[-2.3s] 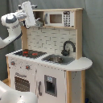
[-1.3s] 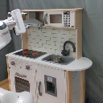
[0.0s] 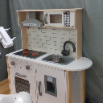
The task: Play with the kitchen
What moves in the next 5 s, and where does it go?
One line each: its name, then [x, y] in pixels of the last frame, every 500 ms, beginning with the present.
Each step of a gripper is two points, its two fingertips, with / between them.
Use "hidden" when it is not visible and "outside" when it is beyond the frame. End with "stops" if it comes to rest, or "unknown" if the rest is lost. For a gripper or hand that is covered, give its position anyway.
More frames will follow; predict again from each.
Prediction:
white robot gripper: [10, 29]/[16, 38] [6, 34]/[12, 41] [2, 41]/[9, 47] [1, 45]/[7, 50] [0, 50]/[6, 55] [0, 54]/[6, 59] [0, 58]/[7, 63] [0, 61]/[8, 67] [1, 62]/[9, 68] [2, 63]/[9, 73] [3, 63]/[9, 74]

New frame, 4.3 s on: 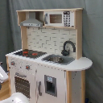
white robot gripper: [2, 63]/[9, 72] [3, 63]/[9, 73] [4, 64]/[9, 75] [6, 65]/[10, 76] [8, 67]/[11, 77] [11, 68]/[13, 78] [14, 69]/[15, 79] [17, 71]/[17, 81] [19, 72]/[19, 82] [22, 71]/[22, 81] [22, 73]/[23, 79]

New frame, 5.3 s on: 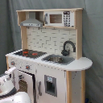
white toy oven door with window and gray handle: [22, 88] [19, 89] [15, 89] [13, 90] [13, 90] [13, 90] [14, 90] stops
white robot gripper: [22, 76]/[22, 78] [18, 77]/[18, 79] [13, 78]/[14, 80] [11, 78]/[12, 80] [10, 78]/[11, 80] [9, 73]/[10, 80] [6, 64]/[8, 76] [5, 57]/[7, 69] [4, 51]/[6, 62] [3, 45]/[6, 57] [3, 41]/[7, 53]

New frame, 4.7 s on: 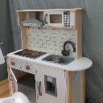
white robot gripper: [3, 44]/[6, 56] [3, 40]/[8, 52] [4, 37]/[9, 48] [5, 34]/[11, 45] [7, 34]/[13, 44] [10, 35]/[16, 44] [15, 38]/[21, 48] [19, 43]/[23, 51] [18, 46]/[22, 53] [17, 49]/[20, 57] [17, 52]/[19, 61]

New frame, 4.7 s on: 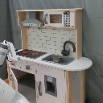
white robot gripper: [17, 50]/[20, 58] [17, 53]/[19, 62] [16, 56]/[18, 66] [16, 59]/[17, 70] [16, 63]/[17, 73] [17, 65]/[18, 76] [19, 67]/[19, 77] [19, 68]/[19, 78] [20, 69]/[20, 79] [20, 69]/[20, 79] [22, 70]/[21, 80]

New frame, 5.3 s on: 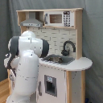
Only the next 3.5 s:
white toy oven door with window and gray handle: [14, 90] [14, 90] [14, 90] [13, 90] [11, 90] [9, 90] [7, 89] [5, 89]
white robot gripper: [23, 72]/[22, 81] [22, 73]/[20, 81] [23, 74]/[20, 82] [22, 75]/[19, 82] [20, 75]/[17, 82] [18, 75]/[14, 81] [16, 75]/[11, 80] [12, 74]/[7, 80]

